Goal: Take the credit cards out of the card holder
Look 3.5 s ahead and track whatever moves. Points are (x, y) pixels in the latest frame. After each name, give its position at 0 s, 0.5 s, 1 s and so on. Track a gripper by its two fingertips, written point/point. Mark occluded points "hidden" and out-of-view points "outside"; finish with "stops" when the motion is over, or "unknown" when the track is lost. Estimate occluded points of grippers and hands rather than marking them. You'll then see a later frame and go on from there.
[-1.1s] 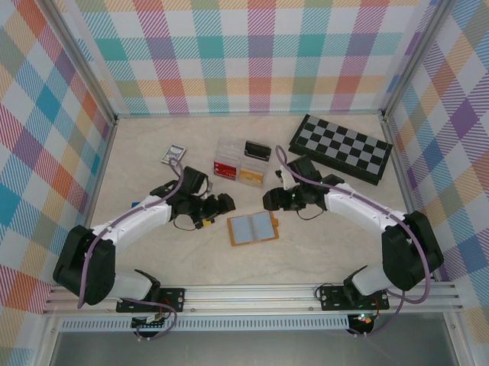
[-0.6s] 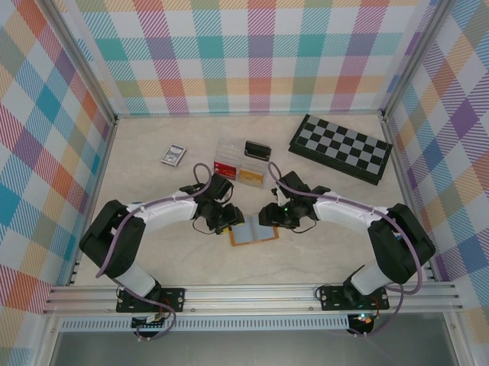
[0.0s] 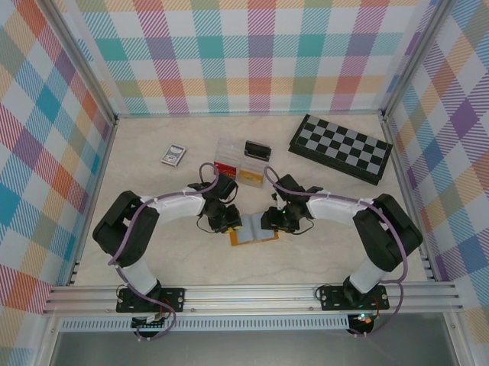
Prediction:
robot's left gripper: (236, 227)/(239, 226) (242, 223)/(244, 223) (201, 190)/(219, 186) (149, 192)/(177, 185) (133, 192)/(161, 184) (147, 182)/(174, 180) (156, 179)/(182, 180) (156, 178)/(182, 179)
robot's right gripper: (265, 227)/(277, 228) (262, 226)/(272, 227) (274, 193)/(299, 195) (318, 173)/(348, 175) (334, 183)/(361, 186) (323, 176)/(349, 174) (322, 177)/(348, 176) (325, 175)/(351, 175)

